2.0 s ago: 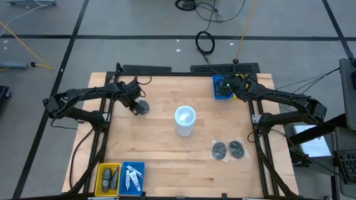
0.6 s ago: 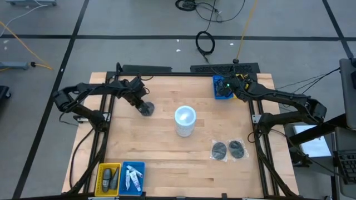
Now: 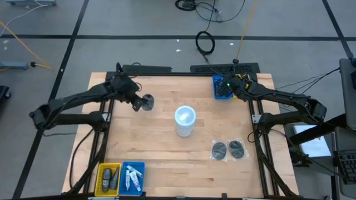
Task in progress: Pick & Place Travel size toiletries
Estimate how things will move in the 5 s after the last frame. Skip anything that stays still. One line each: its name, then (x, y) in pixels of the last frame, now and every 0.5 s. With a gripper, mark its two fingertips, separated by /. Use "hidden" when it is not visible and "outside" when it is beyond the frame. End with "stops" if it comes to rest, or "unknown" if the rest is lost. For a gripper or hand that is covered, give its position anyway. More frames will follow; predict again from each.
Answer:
dark round pad in clear wrapper: (147, 102) (148, 96) (157, 97) (171, 101) (178, 105) (179, 106) stops
robot's left gripper: (142, 101)/(142, 101) (141, 94)/(141, 94) (151, 95)/(151, 95) (165, 97)/(165, 97) (172, 101)/(172, 101) (173, 103)/(173, 103) stops
robot's right gripper: (224, 81)/(229, 78) (215, 81)/(220, 78) (215, 81)/(220, 78) (208, 81)/(212, 77) (201, 100)/(202, 93) (193, 113)/(194, 106) (187, 113)/(189, 106) (184, 113)/(186, 106) (180, 112)/(182, 105) (179, 112)/(180, 106) (179, 110)/(179, 109)

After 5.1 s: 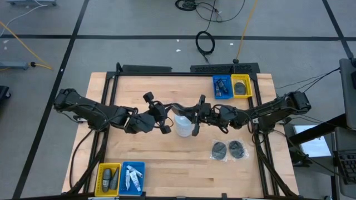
dark round pad in clear wrapper: (179, 109) (179, 109) (182, 109) (200, 99) (218, 90) (236, 81) (237, 83) (238, 85) (238, 86) hidden hidden
robot's left gripper: (173, 104)/(173, 105) (171, 101)/(175, 108) (167, 101)/(172, 111) (166, 113)/(170, 122) (168, 122)/(171, 131) (171, 126)/(173, 135) (173, 130)/(175, 139) stops
robot's right gripper: (179, 110)/(179, 109) (180, 110)/(180, 109) (184, 109)/(184, 108) (198, 100)/(199, 99) (223, 86)/(224, 86) (237, 80)/(238, 79) (242, 81)/(243, 80) (244, 84)/(244, 84) (243, 84)/(246, 83) (241, 85)/(247, 82) (240, 85)/(248, 82)

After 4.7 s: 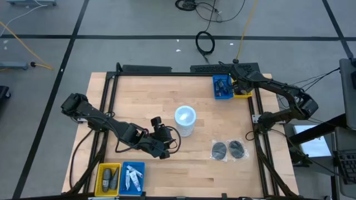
robot's right gripper: (241, 85)/(248, 82) (236, 86)/(244, 83) (228, 90)/(236, 87) (219, 110)/(225, 104) (221, 135)/(226, 129) (223, 143)/(227, 137) (223, 148)/(227, 142) (224, 148)/(227, 143) (227, 147)/(227, 146) (226, 147)/(226, 147) (225, 141)/(225, 141)

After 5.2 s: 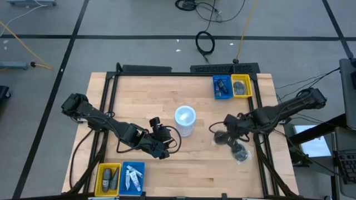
dark round pad in clear wrapper: (221, 138) (225, 115) (232, 101) (240, 88) (241, 86) stops
robot's right gripper: (227, 134)/(227, 134) (232, 114)/(232, 114) (242, 97)/(242, 97) (249, 88)/(249, 88) (250, 85)/(250, 85) (248, 82)/(248, 82) (246, 83)/(246, 83) (245, 84)/(245, 84) (245, 84)/(249, 84) (235, 90)/(240, 90) (223, 108)/(225, 106)

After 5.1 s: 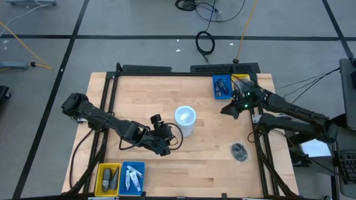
dark round pad in clear wrapper: (240, 152) (240, 152) (240, 152) (240, 152) (240, 153) (240, 153) (240, 153) (239, 152) (239, 151) (237, 151) (233, 134)
robot's right gripper: (220, 112)/(222, 109) (217, 135)/(217, 132) (215, 153)/(216, 149) (232, 150)/(235, 145) (232, 148)/(235, 144) (239, 142)/(243, 137) (245, 142)/(249, 138) (242, 143)/(246, 139) (244, 143)/(247, 141) (243, 143)/(243, 143) (235, 136)/(235, 136)

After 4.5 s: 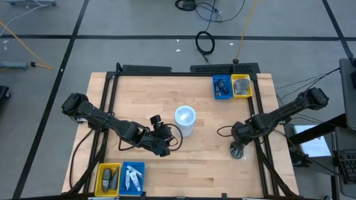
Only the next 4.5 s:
dark round pad in clear wrapper: (237, 151) (233, 134) (228, 118) (226, 102) (235, 90) (243, 81) (243, 80) (243, 80) (241, 82) (238, 84)
robot's right gripper: (243, 143)/(243, 143) (235, 136)/(235, 136) (228, 122)/(228, 122) (232, 101)/(232, 101) (243, 87)/(243, 87) (248, 80)/(248, 80) (245, 79)/(245, 79) stops

